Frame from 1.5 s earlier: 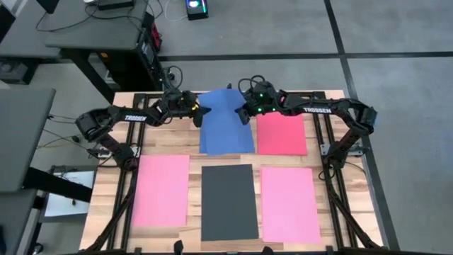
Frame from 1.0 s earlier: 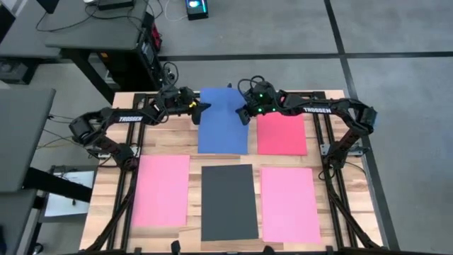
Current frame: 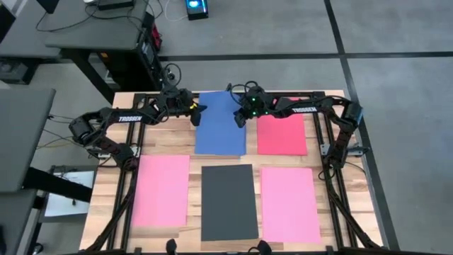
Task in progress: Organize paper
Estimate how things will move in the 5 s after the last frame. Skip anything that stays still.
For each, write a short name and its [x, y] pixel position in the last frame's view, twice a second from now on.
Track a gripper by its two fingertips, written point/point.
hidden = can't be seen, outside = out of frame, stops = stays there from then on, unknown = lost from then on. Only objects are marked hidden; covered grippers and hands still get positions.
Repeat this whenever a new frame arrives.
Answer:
robot's left gripper: [207, 107]/[207, 107] [206, 106]/[206, 106] [205, 106]/[205, 106] [205, 106]/[205, 106] [204, 105]/[204, 105] [204, 104]/[204, 104] [204, 104]/[204, 104] [202, 105]/[204, 107] [200, 104]/[203, 107] [200, 107]/[202, 111] [205, 148]/[205, 154]
robot's right gripper: [233, 114]/[233, 114] [234, 112]/[234, 112] [235, 112]/[235, 112] [234, 114]/[234, 114] [236, 113]/[236, 113] [236, 113]/[236, 113] [235, 115]/[237, 113] [235, 114]/[238, 111] [236, 112]/[240, 108] [237, 110]/[242, 104] [239, 130]/[242, 123]

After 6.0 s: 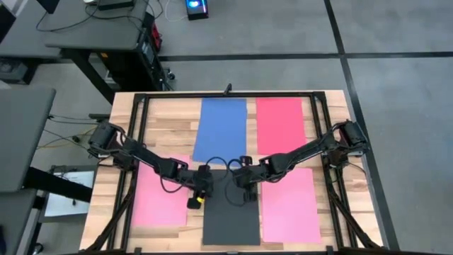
robot's left gripper: [211, 190]/[209, 196] [210, 193]/[208, 199] [214, 170]/[213, 177] [211, 173]/[211, 173] [206, 170]/[206, 170] [203, 167]/[203, 167] [204, 167]/[204, 167] [198, 167]/[198, 167] [199, 161]/[199, 161] [200, 159]/[200, 159] [201, 158]/[201, 158]
robot's right gripper: [236, 183]/[236, 183] [229, 181]/[229, 181] [232, 173]/[232, 173] [233, 169]/[233, 169] [236, 168]/[236, 168] [236, 170]/[236, 170] [240, 166]/[240, 166] [240, 165]/[240, 165] [241, 162]/[241, 162] stops

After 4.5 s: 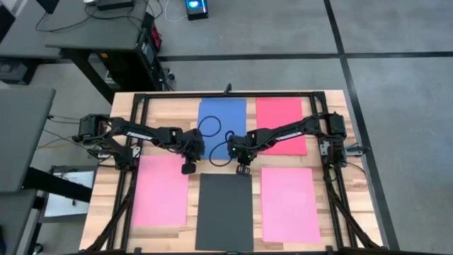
robot's left gripper: [200, 159]/[200, 159] [201, 158]/[201, 158] [203, 158]/[203, 158] [203, 158]/[203, 158] [203, 158]/[203, 158] [203, 158]/[203, 158] [203, 158]/[203, 158] [201, 162]/[201, 162] [198, 172]/[198, 172] [187, 203]/[187, 203] [188, 209]/[188, 209]
robot's right gripper: [242, 160]/[242, 160] [243, 160]/[243, 160] [244, 158]/[244, 158] [243, 155]/[243, 155] [243, 156]/[243, 156] [243, 154]/[243, 154] [242, 155]/[242, 155] [240, 159]/[240, 159] [233, 166]/[233, 166] [226, 193]/[226, 193] [230, 208]/[230, 208]

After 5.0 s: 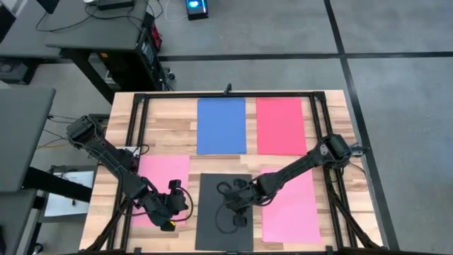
robot's left gripper: [188, 209]/[188, 209] [191, 208]/[191, 208] [192, 207]/[192, 207] [192, 207]/[192, 207] [191, 207]/[191, 207] [185, 210]/[185, 210] [170, 197]/[170, 197] [173, 204]/[173, 204] [175, 196]/[175, 196] stops
robot's right gripper: [230, 208]/[230, 208] [230, 207]/[230, 207] [230, 199]/[230, 199] [229, 196]/[229, 196] [226, 199]/[226, 199] [203, 212]/[203, 212] [196, 213]/[194, 209] [194, 212]/[190, 203] stops

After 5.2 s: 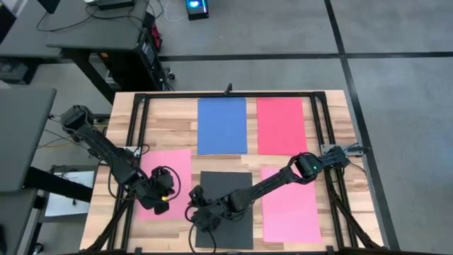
pink paper sheet: [164, 184] [167, 185] [170, 186] [173, 185] [175, 184] [175, 184] [175, 184] [175, 183] [176, 181] [179, 176] [184, 169]
robot's left gripper: [175, 193]/[175, 193] [168, 192]/[168, 192] [169, 195]/[169, 195] [172, 192]/[172, 192] [173, 193]/[173, 193] [172, 192]/[172, 192] [172, 192]/[172, 192] [172, 192]/[172, 192] [171, 181]/[171, 181] [167, 190]/[167, 190] [162, 181]/[162, 181]
robot's right gripper: [193, 211]/[188, 203] [189, 210]/[184, 201] [197, 207]/[192, 199] [197, 206]/[192, 198] [194, 206]/[190, 197] [195, 208]/[190, 200] [193, 201]/[189, 193] [191, 195]/[190, 195] [189, 195]/[189, 195] [187, 191]/[187, 191] [182, 174]/[182, 174]

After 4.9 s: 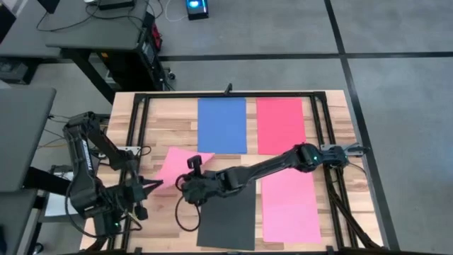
pink paper sheet: [183, 171] [193, 164] [205, 155] [215, 148] [222, 146] [230, 143] [232, 150] [233, 144] [233, 142] [236, 144] [245, 148]
robot's left gripper: [163, 185]/[163, 185] [159, 180]/[159, 180] [159, 175]/[159, 182] [162, 178]/[164, 186] [164, 167]/[166, 173] [192, 195]/[190, 202] [211, 155]/[210, 166] [229, 152]/[226, 167] [236, 139]/[233, 153] [236, 143]/[234, 151] [238, 155]/[238, 155]
robot's right gripper: [181, 177]/[181, 177] [188, 167]/[188, 167] [209, 147]/[209, 147] [249, 141]/[249, 141] [250, 137]/[250, 137] [251, 141]/[251, 141] [254, 144]/[254, 144] [252, 136]/[252, 136] [251, 135]/[251, 135] [256, 136]/[256, 136] [271, 137]/[271, 137]

